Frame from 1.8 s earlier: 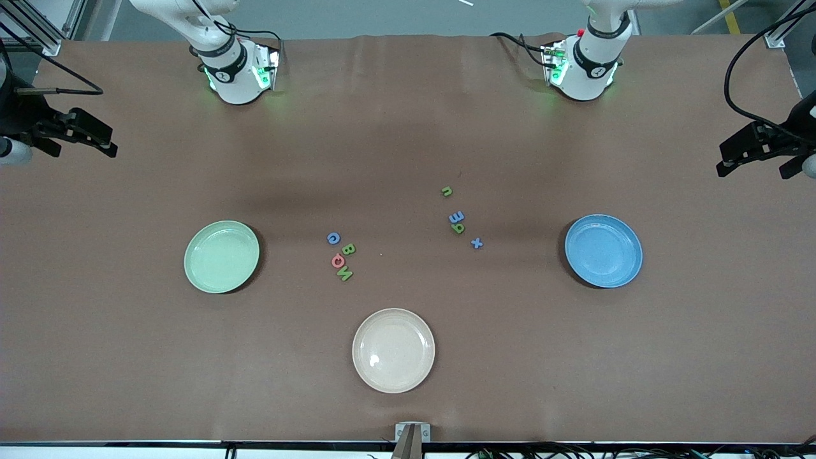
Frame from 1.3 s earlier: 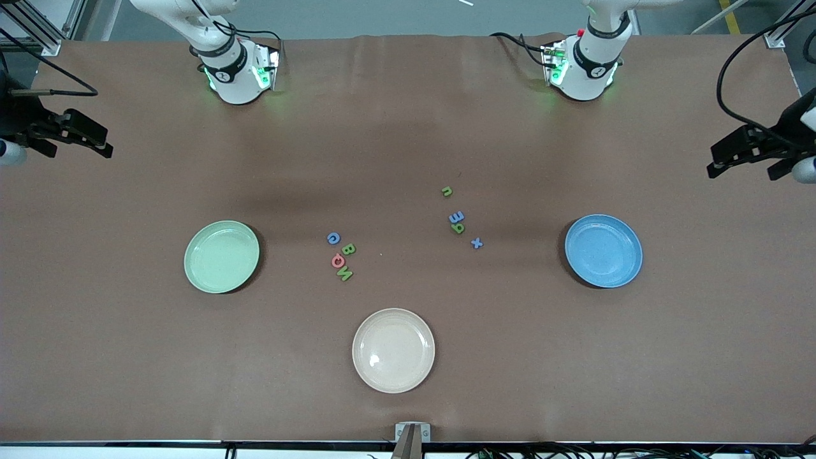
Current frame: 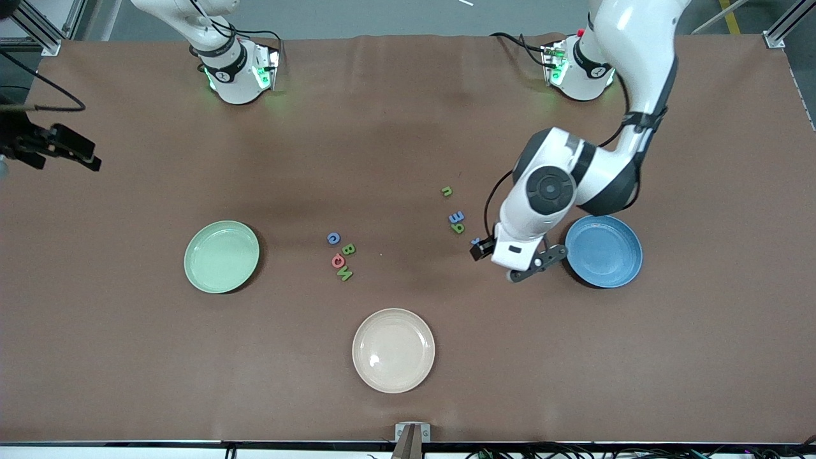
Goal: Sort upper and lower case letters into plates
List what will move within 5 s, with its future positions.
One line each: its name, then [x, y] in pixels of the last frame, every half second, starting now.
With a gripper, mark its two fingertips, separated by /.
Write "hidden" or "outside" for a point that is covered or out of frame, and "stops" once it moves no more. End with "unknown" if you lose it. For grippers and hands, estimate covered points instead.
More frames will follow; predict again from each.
robot's left gripper: [482, 255]/[515, 238] [465, 265]/[494, 248] [463, 254]/[491, 238] [465, 251]/[488, 237] [467, 251]/[485, 240] [469, 250]/[481, 242] [472, 250]/[480, 245] [522, 238]/[531, 234] [571, 231]/[581, 228] [599, 233]/[609, 231] [610, 237]/[620, 237]
robot's right gripper: [48, 166]/[99, 167] [76, 216]/[121, 215] [95, 228]/[138, 234] [173, 241]/[206, 259] [261, 253]/[286, 277] [298, 262]/[320, 286] [314, 262]/[334, 286] [324, 269]/[340, 289] [333, 269]/[349, 289] [336, 269]/[351, 288] [340, 271]/[354, 289]

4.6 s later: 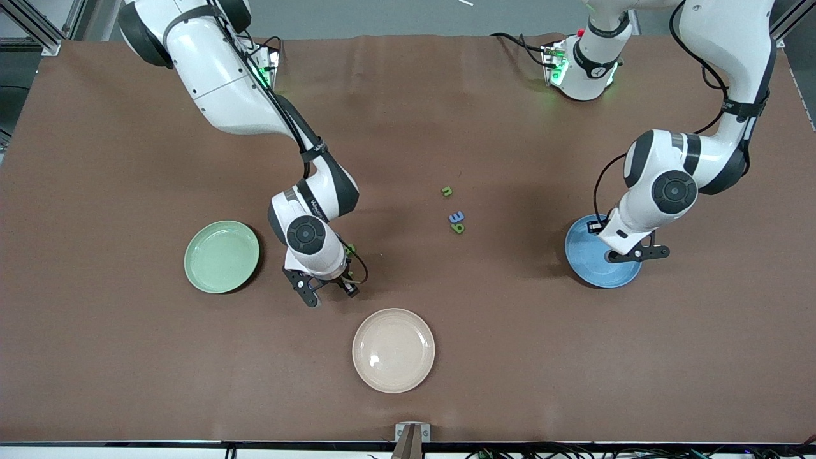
robot's left gripper: [600, 233]/[610, 232] [611, 238]/[621, 238] [612, 243]/[622, 243] [612, 243]/[622, 243] [606, 246]/[630, 246] [561, 240]/[597, 234] [483, 239]/[512, 220] [456, 250]/[481, 229] [446, 244]/[467, 227] stops
robot's right gripper: [337, 269]/[352, 288] [340, 271]/[353, 289] [345, 277]/[351, 285] [310, 278]/[318, 286] [224, 260]/[234, 266] [226, 248]/[236, 253] [218, 243]/[228, 247] [219, 242]/[230, 247] [211, 244]/[239, 257] [272, 248]/[299, 266] [303, 259]/[328, 279]

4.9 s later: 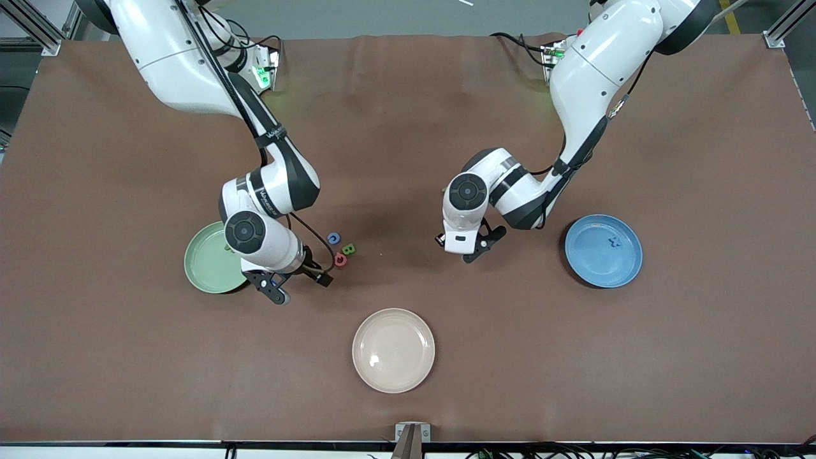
robot's left gripper: [450, 241]/[465, 229] [449, 239]/[462, 229] [450, 237]/[458, 231] [453, 240]/[460, 234] [505, 251]/[514, 246] [581, 247]/[592, 245] [613, 246]/[623, 245] [604, 244]/[614, 245] [594, 240]/[604, 241] stops
robot's right gripper: [301, 256]/[326, 277] [314, 261]/[338, 282] [323, 258]/[350, 275] [318, 252]/[345, 267] [326, 250]/[352, 264] [333, 255]/[350, 263] [333, 257]/[344, 263] [272, 260]/[284, 265] [200, 255]/[213, 258] [189, 253]/[201, 255] [200, 254]/[212, 255]

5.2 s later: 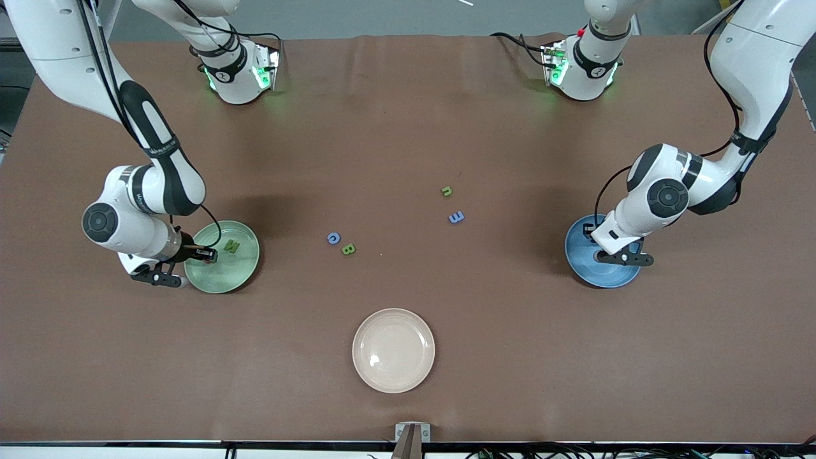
robot's left gripper: [594, 240]/[604, 240] [583, 242]/[613, 243] [523, 232]/[558, 225] [460, 225]/[490, 210] [441, 230]/[467, 212] [442, 230]/[466, 211] [441, 229]/[465, 210] [442, 229]/[463, 212] [446, 227]/[459, 216] [447, 226]/[458, 217] [460, 243]/[471, 235]
robot's right gripper: [203, 256]/[214, 258] [202, 256]/[218, 259] [213, 252]/[243, 261] [279, 247]/[307, 262] [293, 246]/[319, 263] [301, 240]/[325, 257] [324, 228]/[347, 245] [319, 230]/[342, 247] [319, 230]/[340, 245] [323, 228]/[342, 242] [327, 231]/[338, 238]

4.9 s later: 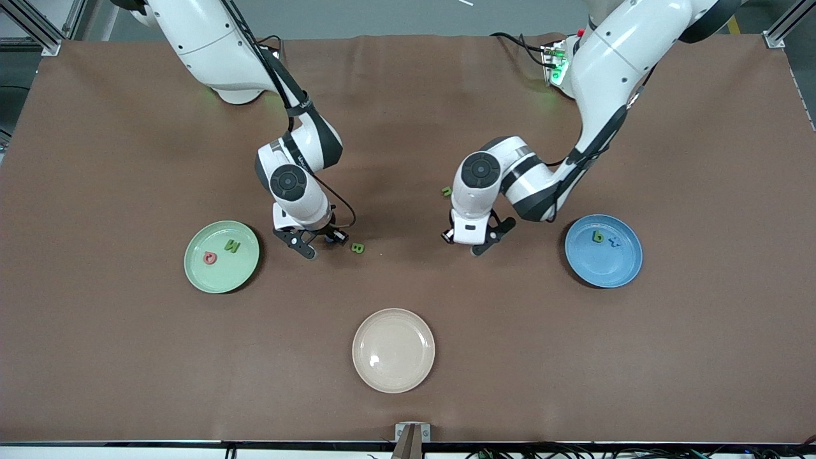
robot's left gripper: [456, 239]/[466, 231] [511, 254]/[524, 247] [581, 253]/[596, 249] [609, 249]/[625, 249] [613, 259]/[628, 259] [609, 265]/[624, 266] [607, 266]/[622, 267] [605, 268]/[628, 270] [571, 257]/[606, 254] [493, 231]/[523, 215] [447, 215]/[471, 193]
robot's right gripper: [327, 231]/[338, 238] [310, 235]/[320, 241] [243, 253]/[254, 257] [229, 257]/[240, 261] [234, 256]/[245, 260] [226, 252]/[251, 262] [270, 241]/[299, 259] [328, 242]/[351, 264] [337, 239]/[356, 262] [349, 235]/[363, 254] [350, 238]/[360, 253]

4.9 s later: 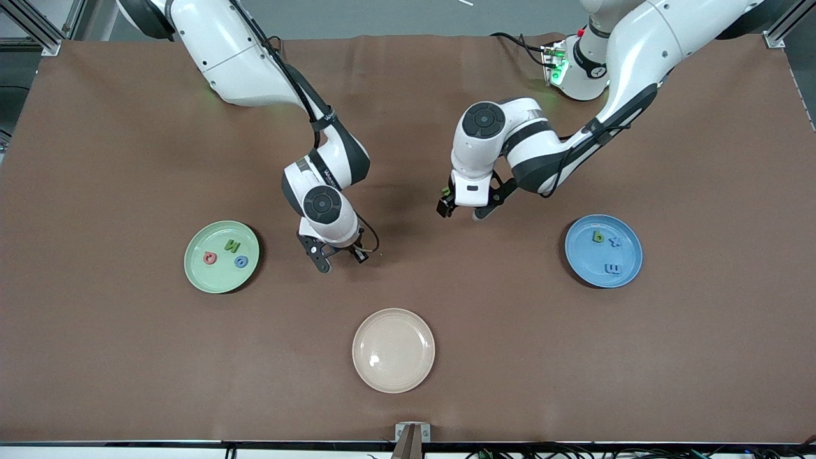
robot's left gripper: [449, 214]/[473, 193] [440, 208]/[463, 188] [440, 202]/[464, 185] [441, 202]/[462, 187] [438, 199]/[458, 187] [440, 198]/[456, 187] [440, 199]/[453, 190] [440, 198]/[449, 192] [443, 205]/[450, 200] [466, 229]/[473, 224] [526, 244]/[535, 240]
robot's right gripper: [350, 238]/[361, 253] [350, 243]/[360, 258] [356, 250]/[359, 254] [355, 249]/[359, 255] [353, 237]/[371, 260] [360, 234]/[378, 254] [364, 242]/[373, 252] [358, 246]/[364, 252] [283, 254]/[291, 260] [230, 256]/[239, 260] [207, 264]/[216, 267]

